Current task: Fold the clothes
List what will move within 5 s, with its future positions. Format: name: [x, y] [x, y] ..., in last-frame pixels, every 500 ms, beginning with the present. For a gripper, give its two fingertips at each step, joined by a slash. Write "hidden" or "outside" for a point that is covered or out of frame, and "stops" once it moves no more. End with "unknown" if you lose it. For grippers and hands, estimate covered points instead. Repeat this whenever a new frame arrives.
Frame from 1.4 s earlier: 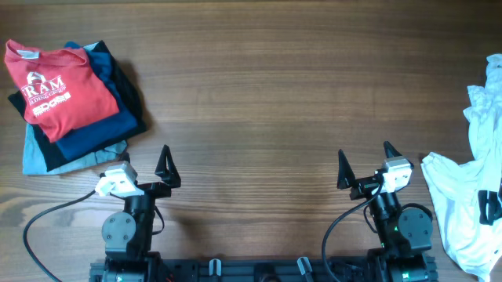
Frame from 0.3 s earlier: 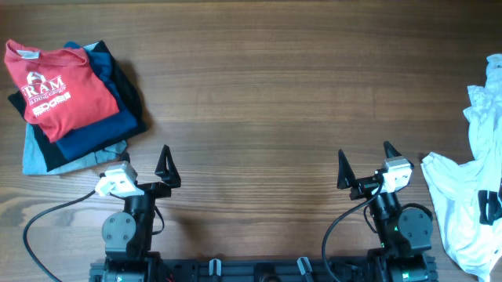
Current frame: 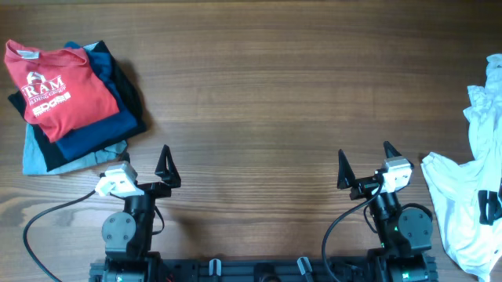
white Puma T-shirt: [480, 184] [480, 184] [480, 184] [480, 184] [480, 184] [480, 184] [480, 184] [481, 184] [463, 168] [399, 135] [344, 128]
robot's left gripper: [125, 156]/[163, 148] [125, 156]/[163, 148] [136, 156]/[174, 153] [131, 151]/[172, 146] [133, 143]/[174, 134] stops
robot's right gripper: [343, 151]/[384, 143] [343, 151]/[384, 143] [343, 154]/[382, 148] [357, 147]/[402, 140] [355, 130]/[399, 132] [409, 142]/[446, 164] [419, 161]/[448, 183] [429, 169]/[434, 173] [411, 140]/[411, 141] [310, 95]/[311, 95] [277, 93]/[311, 91]

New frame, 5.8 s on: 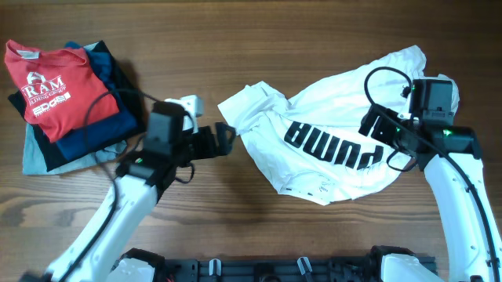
white Puma T-shirt: [344, 128] [336, 123] [329, 119] [322, 114] [272, 105] [271, 105] [271, 105] [271, 105] [266, 103] stops
robot's left gripper: [202, 134]/[235, 130] [231, 136]/[258, 130] [248, 123]/[251, 122] [196, 84]/[196, 84] [155, 101]/[184, 83] [216, 154]/[246, 144] [234, 166]/[261, 150] [248, 155]/[248, 155] [186, 113]/[197, 104] [191, 150]/[207, 137] [222, 169]/[238, 158]

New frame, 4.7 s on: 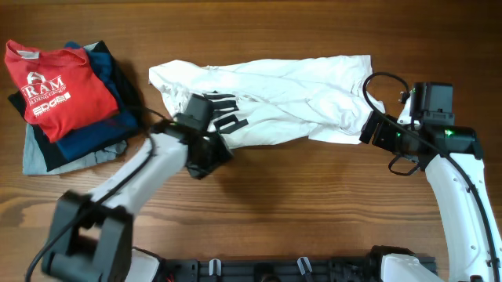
white Puma T-shirt: [264, 101] [264, 101] [264, 101] [262, 103] [261, 105] [260, 105] [260, 105] [260, 105] [259, 107] stops
robot's left gripper: [212, 166]/[228, 156] [218, 161]/[235, 149] [215, 145]/[223, 139] [215, 158]/[215, 157] [177, 149]/[198, 136] [199, 168]/[216, 159] [198, 162]/[216, 151] [206, 157]/[207, 156] [195, 179]/[195, 179] [166, 161]/[166, 161] [157, 162]/[157, 162]
robot's right gripper: [365, 129]/[403, 143] [365, 129]/[403, 144] [365, 129]/[403, 143] [365, 128]/[403, 143] [365, 128]/[403, 143] [365, 128]/[403, 143] [365, 128]/[403, 143] [365, 128]/[403, 143] [365, 129]/[403, 144] [360, 129]/[395, 143] [343, 133]/[367, 143]

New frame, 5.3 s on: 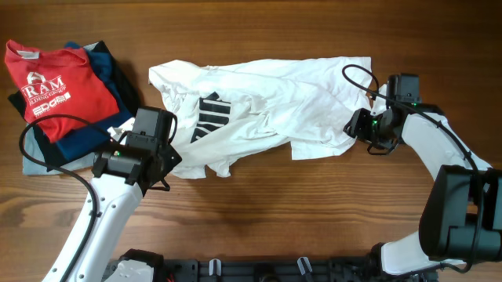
white Puma T-shirt: [258, 111] [259, 111] [263, 113] [266, 114] [266, 114] [266, 114] [266, 114] [267, 115] [272, 120] [277, 124] [282, 105]
robot's left gripper: [156, 162]/[157, 162] [156, 162]/[157, 162] [156, 162]/[157, 162] [157, 161]/[157, 161] [157, 160]/[157, 160] [157, 160]/[157, 160] [157, 160]/[157, 160] [160, 158]/[160, 158] [118, 130]/[118, 130] [85, 118]/[85, 118] [131, 29]/[131, 29]
robot's right gripper: [346, 129]/[361, 136] [353, 130]/[353, 130] [395, 99]/[401, 103] [371, 138]/[394, 149] [341, 158]/[363, 166] [335, 155]/[356, 162] [347, 160]/[348, 161] [360, 156]/[360, 156] [442, 119]/[442, 119] [491, 96]/[491, 96] [451, 50]/[451, 51]

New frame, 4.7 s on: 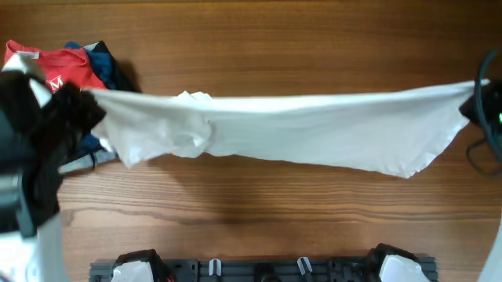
white Puma T-shirt: [278, 126] [285, 91] [286, 19] [278, 66] [276, 103] [279, 114] [280, 121] [278, 126] [275, 127] stops
robot's left gripper: [94, 100]/[94, 99] [151, 2]/[151, 2] outside [153, 98]/[153, 98] [174, 155]/[174, 155] [169, 186]/[170, 186] [148, 180]/[149, 180] [144, 183]/[144, 183] [134, 180]/[134, 180] [140, 160]/[140, 160] [130, 156]/[130, 156]
robot's right gripper: [484, 87]/[484, 87] [455, 25]/[455, 25] outside [433, 91]/[434, 91] [410, 145]/[410, 145] [412, 174]/[412, 174] [438, 176]/[438, 177] [443, 181]/[443, 182] [444, 182]/[444, 183] [437, 169]/[437, 170] [469, 135]/[470, 136]

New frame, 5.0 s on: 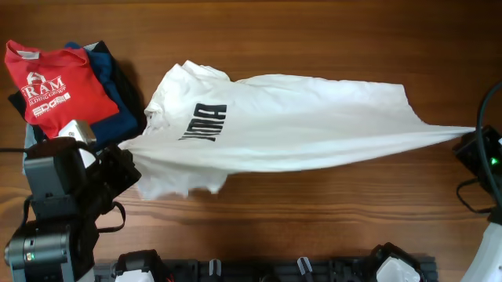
white Puma T-shirt: [274, 128] [274, 125] [283, 80] [302, 18] [282, 67] [282, 91] [287, 107] [287, 113] [285, 112] [285, 102] [285, 101]
robot's left gripper: [130, 156]/[130, 156] [142, 109]/[142, 109] outside [143, 16]/[143, 16] [166, 112]/[166, 112] [167, 165]/[168, 165] [159, 169]/[159, 169] [156, 177]/[156, 177] [154, 166]/[154, 166] [156, 131]/[156, 131] [159, 124]/[159, 124]
robot's right gripper: [469, 135]/[470, 136] [427, 117]/[427, 117] outside [477, 2]/[478, 2] [426, 89]/[427, 90] [404, 153]/[404, 153] [444, 173]/[444, 173] [440, 179]/[440, 179] [444, 170]/[444, 170] [441, 150]/[441, 150] [439, 140]/[440, 141]

